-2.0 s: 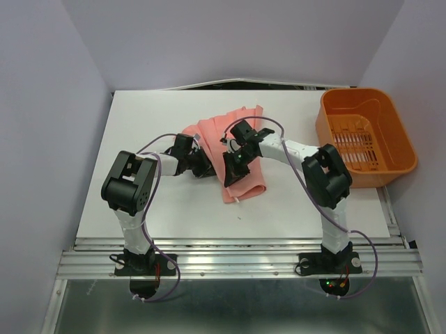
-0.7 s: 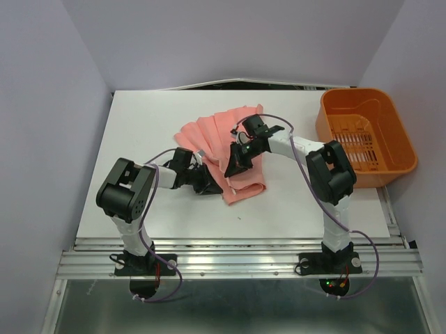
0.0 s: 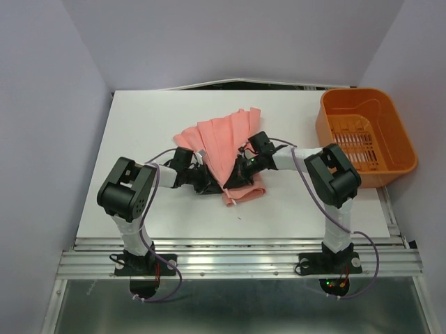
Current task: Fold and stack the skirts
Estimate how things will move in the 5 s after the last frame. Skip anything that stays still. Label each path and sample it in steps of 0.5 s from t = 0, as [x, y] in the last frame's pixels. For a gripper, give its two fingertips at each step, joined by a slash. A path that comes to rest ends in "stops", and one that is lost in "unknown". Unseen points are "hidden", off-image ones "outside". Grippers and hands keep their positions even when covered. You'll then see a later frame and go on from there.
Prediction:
robot's left gripper: [222, 191]/[222, 191] [222, 190]/[222, 190] [203, 177]/[209, 174] [189, 133]/[198, 130] [189, 136]/[199, 132] [200, 134]/[208, 131] [195, 125]/[195, 125] [186, 147]/[186, 147] [184, 138]/[191, 136] [203, 132]/[207, 131] [205, 148]/[207, 147]
robot's right gripper: [223, 188]/[223, 188] [221, 185]/[221, 185] [224, 190]/[227, 192] [223, 190]/[228, 192] [222, 189]/[228, 192] [222, 189]/[228, 192] [221, 189]/[228, 192] [221, 189]/[228, 192] [217, 188]/[225, 191] [219, 169]/[226, 167] [240, 199]/[243, 202]

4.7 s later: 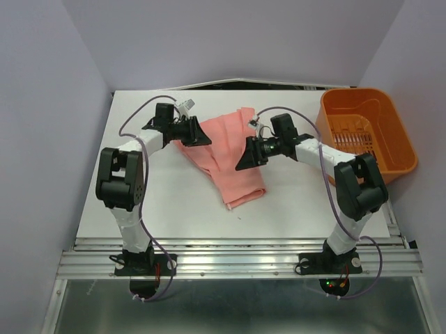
pink pleated skirt: [226, 152] [226, 152] [224, 150] [224, 148] [223, 140] [221, 139] [220, 139] [219, 139] [218, 157] [227, 179] [227, 181]
robot's left gripper: [208, 143]/[211, 142] [203, 142]/[206, 141] [198, 130]/[202, 130] [181, 120]/[192, 122] [184, 161]/[192, 184] [213, 183]/[212, 205] [230, 172]/[230, 190] [220, 177]/[220, 179] [221, 189]/[221, 192] [223, 207]/[223, 210] [229, 180]/[229, 183]
robot's right gripper: [234, 170]/[239, 169] [239, 198]/[242, 201] [229, 176]/[234, 181] [207, 185]/[210, 186] [195, 168]/[200, 170] [214, 142]/[218, 144] [229, 157]/[233, 159] [229, 160]/[233, 162] [223, 149]/[233, 150] [226, 135]/[236, 133] [216, 162]/[219, 160]

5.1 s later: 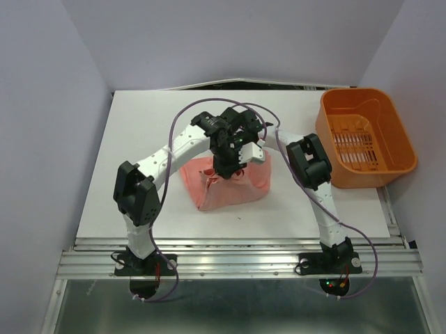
pink pleated skirt: [226, 180] [227, 180] [226, 180] [226, 180] [227, 180] [225, 179] [190, 158] [166, 171] [143, 184] [140, 187] [137, 189]
robot's left gripper: [229, 176]/[229, 178] [227, 167]/[226, 170] [224, 140]/[224, 151] [202, 136]/[211, 143] [207, 148]/[219, 151] [221, 184]/[236, 184] [180, 157]/[198, 155] [136, 155]/[156, 158] [118, 187]/[138, 190] [122, 189]/[141, 192] [117, 160]/[133, 168]
robot's right gripper: [215, 164]/[218, 162] [214, 165]/[217, 164] [214, 165]/[217, 165] [219, 131]/[229, 129] [239, 136]/[252, 132] [265, 139]/[284, 138] [277, 135]/[297, 136] [277, 139]/[297, 138] [277, 140]/[296, 140] [279, 140]/[299, 140] [279, 144]/[299, 143]

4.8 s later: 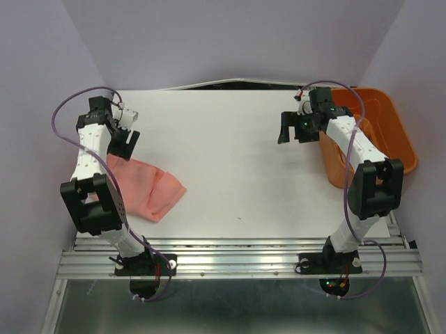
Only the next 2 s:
pink pleated skirt: [137, 188] [137, 190] [135, 200] stops
robot's left gripper: [110, 153]/[129, 160] [121, 175]/[133, 179] [115, 194]/[128, 195] [102, 170]/[122, 172] [150, 118]/[170, 131]

